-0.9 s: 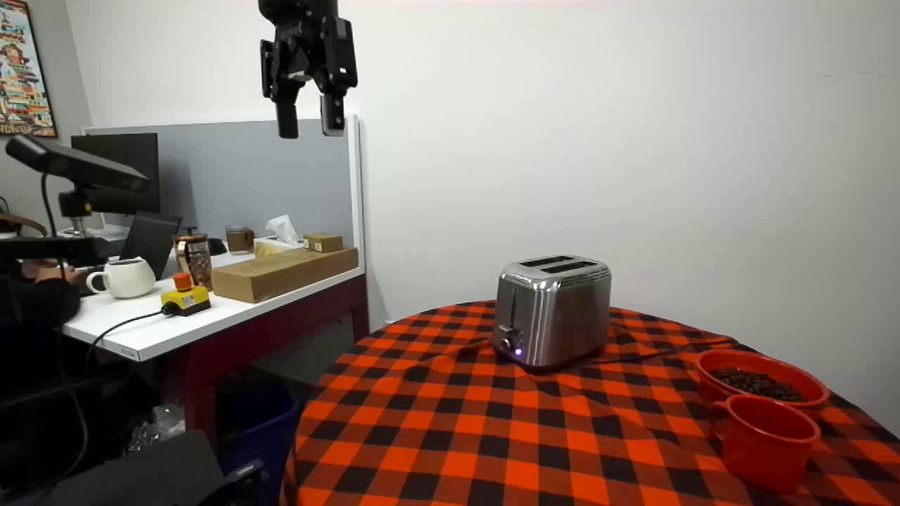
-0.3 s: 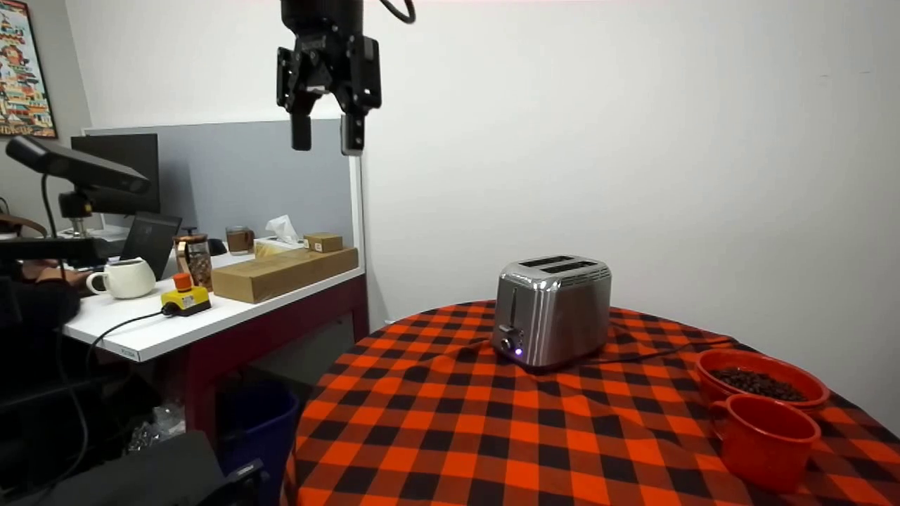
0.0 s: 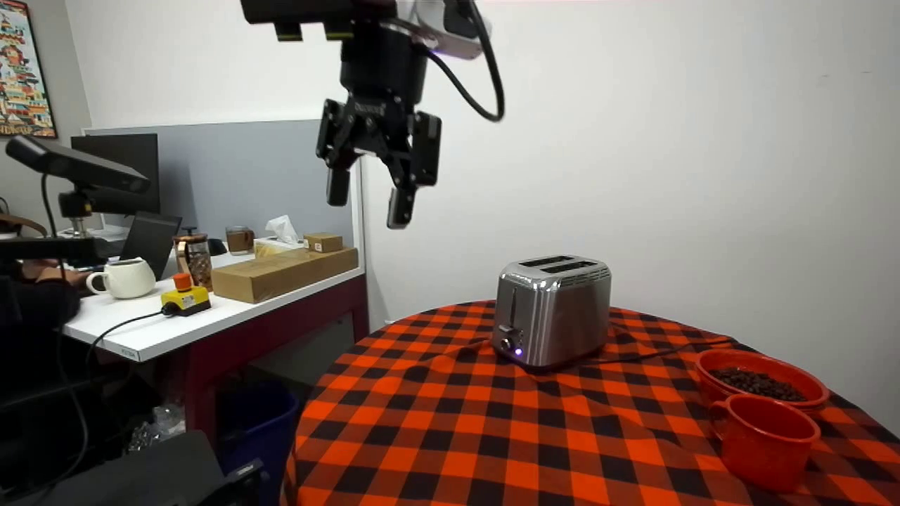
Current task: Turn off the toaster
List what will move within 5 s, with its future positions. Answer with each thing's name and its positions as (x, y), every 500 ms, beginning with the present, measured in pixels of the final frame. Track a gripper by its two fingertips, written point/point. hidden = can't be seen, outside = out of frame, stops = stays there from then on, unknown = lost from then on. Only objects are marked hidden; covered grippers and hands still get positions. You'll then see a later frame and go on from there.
gripper: (391, 227)/(337, 205) (455, 343)/(399, 309) (515, 385)/(455, 360) (546, 379)/(488, 368) (554, 377)/(498, 371) (553, 376)/(500, 370) (557, 374)/(506, 370) (559, 366)/(510, 365) (559, 361)/(512, 361) stops

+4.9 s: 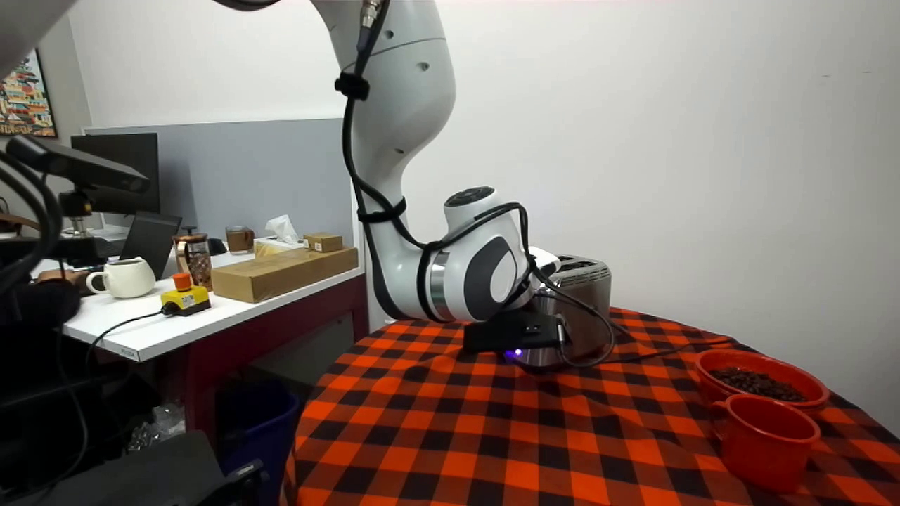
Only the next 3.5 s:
gripper: (558, 358)/(512, 360) (560, 353)/(514, 357) (561, 352)/(515, 356) (564, 349)/(519, 355) (565, 347)/(520, 354) (561, 347)/(516, 353) (551, 367)/(504, 362) (529, 351)/(482, 339)

